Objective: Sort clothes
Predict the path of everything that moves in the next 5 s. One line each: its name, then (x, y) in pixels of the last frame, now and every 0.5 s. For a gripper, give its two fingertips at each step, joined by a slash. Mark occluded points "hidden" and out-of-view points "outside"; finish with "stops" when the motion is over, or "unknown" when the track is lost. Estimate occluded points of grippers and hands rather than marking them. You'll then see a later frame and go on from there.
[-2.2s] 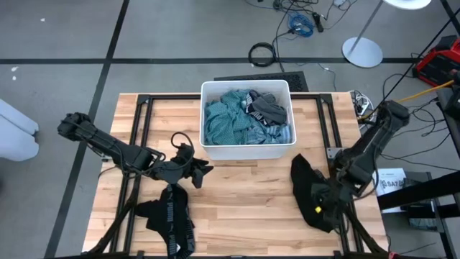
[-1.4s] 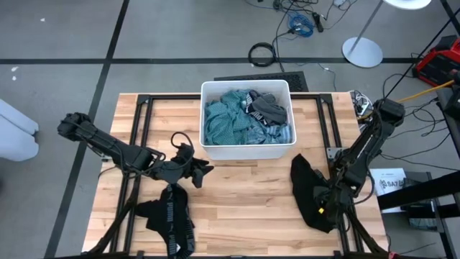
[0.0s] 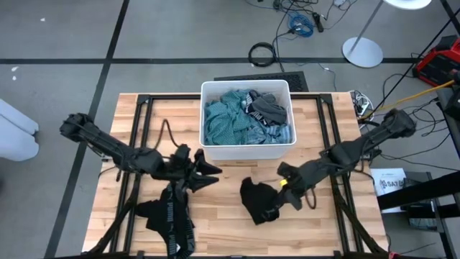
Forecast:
black boxer briefs with white tag: (260, 201) (260, 203) (259, 206) (254, 207) (246, 207) (241, 207) (239, 205) (238, 204) (235, 204) (229, 204) (227, 197)
robot's left gripper: (222, 172)/(218, 181) (228, 181)/(225, 189) (228, 181)/(225, 189) (236, 183)/(234, 190) (237, 195)/(234, 202) (235, 197)/(234, 204) (237, 195)/(235, 202) (236, 197)/(236, 197) (236, 197)/(236, 198) (232, 193)/(232, 194) (219, 179)/(218, 179)
robot's right gripper: (274, 203)/(274, 203) (271, 210)/(271, 208) (263, 201)/(263, 200) (249, 205)/(249, 205) (235, 199)/(235, 199) (233, 196)/(233, 196) (230, 190)/(230, 190) (229, 190)/(229, 188) (232, 175)/(231, 171) (256, 159)/(253, 153) (276, 189)/(273, 180)

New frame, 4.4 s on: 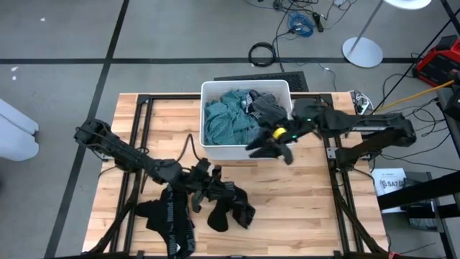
black boxer briefs with white tag: (230, 206) (227, 198) (226, 195) (225, 194) (226, 191) (227, 186) (228, 183) (233, 182) (246, 190) (256, 206) (251, 214)
robot's left gripper: (234, 196)/(234, 196) (219, 181)/(218, 181) (220, 175)/(219, 175) (220, 176)/(219, 176) (221, 174)/(220, 174) (224, 166)/(224, 167) (226, 166)/(225, 166) (216, 175)/(216, 175) (231, 190)/(231, 191) (223, 214)/(223, 214) (228, 207)/(228, 207)
robot's right gripper: (248, 156)/(245, 150) (276, 184)/(273, 176) (272, 200)/(271, 192) (267, 204)/(267, 196) (259, 212)/(258, 203) (253, 204)/(252, 196) (250, 192)/(250, 192) (266, 178)/(266, 177) (285, 172)/(285, 172) (303, 235)/(303, 235) (286, 218)/(286, 218)

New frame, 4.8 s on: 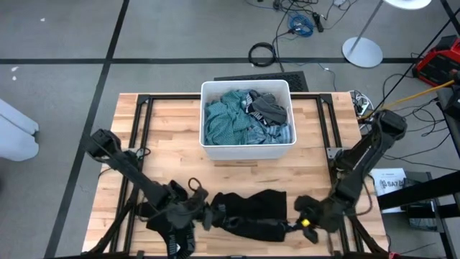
black boxer briefs with white tag: (252, 214) (250, 213) (248, 212) (253, 211) (258, 210) (258, 209) (249, 205) (242, 203) stops
robot's left gripper: (224, 216)/(224, 216) (227, 200)/(227, 200) (217, 194)/(223, 198) (204, 168)/(213, 174) (203, 161)/(211, 167) stops
robot's right gripper: (294, 230)/(294, 230) (291, 208)/(291, 208) (288, 207)/(291, 204) (281, 204)/(287, 194) (285, 200)/(288, 197) (293, 206)/(293, 206) (258, 194)/(258, 194) (232, 193)/(232, 193) (226, 202)/(227, 198) (243, 195)/(246, 187) (245, 198)/(251, 190)

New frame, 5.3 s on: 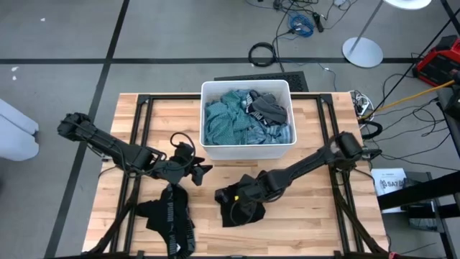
black boxer briefs with white tag: (240, 205) (241, 209) (246, 200) (252, 161) (247, 146) (241, 131) stops
robot's left gripper: (205, 160)/(212, 167) (205, 161)/(212, 168) (205, 160)/(212, 167) (205, 156)/(213, 162) (206, 154)/(214, 160) (207, 153)/(215, 159) (207, 154)/(215, 159) (208, 155)/(215, 161) (211, 159)/(217, 168) (208, 188)/(210, 198) (189, 191)/(197, 197)
robot's right gripper: (246, 201)/(253, 191) (254, 202)/(256, 200) (257, 193)/(257, 193) (258, 156)/(258, 156) (260, 100)/(260, 100) (244, 120)/(244, 120) (235, 126)/(235, 126) (235, 122)/(237, 119) (245, 110)/(250, 102) (257, 157)/(255, 148) (255, 188)/(255, 176)

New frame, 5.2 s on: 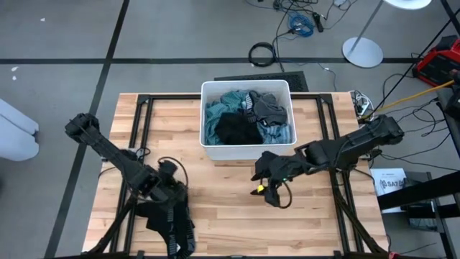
black Puma boxer briefs: (170, 219) (170, 219) (170, 219) (170, 219) (170, 220) (173, 216) (174, 209) (175, 202) stops
robot's left gripper: (173, 182)/(184, 187) (165, 179)/(175, 185) (165, 178)/(176, 185) (167, 180)/(177, 187) (175, 185)/(176, 186) (183, 171)/(184, 171) (168, 160)/(168, 160) (166, 156)/(166, 157) (167, 157)/(167, 157) stops
robot's right gripper: (252, 193)/(252, 181) (249, 197)/(249, 185) (249, 197)/(249, 185) (249, 197)/(249, 185) (250, 196)/(250, 184) (240, 200)/(240, 188) (218, 216)/(214, 204) (210, 232)/(208, 221) (204, 233)/(204, 222) (204, 230)/(204, 221) (198, 232)/(198, 222)

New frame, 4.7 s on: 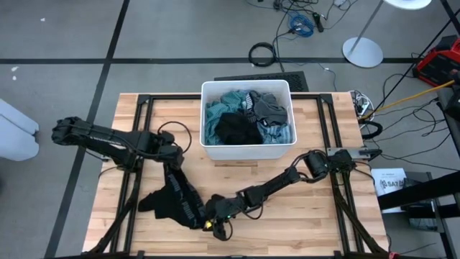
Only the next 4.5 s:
black Puma boxer briefs: (175, 201) (175, 201) (175, 201) (185, 188) (216, 161) (222, 179) (229, 198) (234, 207) (238, 202) (241, 197)
robot's left gripper: (168, 155)/(168, 155) (170, 155)/(170, 155) (170, 155)/(171, 156) (186, 148)/(186, 148) (181, 130)/(181, 130) (186, 188)/(186, 188) (194, 196)/(195, 196) (197, 183)/(200, 184) (195, 166)/(202, 167) (193, 169)/(200, 172)
robot's right gripper: (203, 230)/(203, 221) (200, 231)/(201, 222) (199, 227)/(199, 226) (216, 210)/(216, 210) (255, 168)/(255, 168) (274, 218)/(274, 218) (273, 215)/(273, 215) (280, 215)/(280, 215) stops

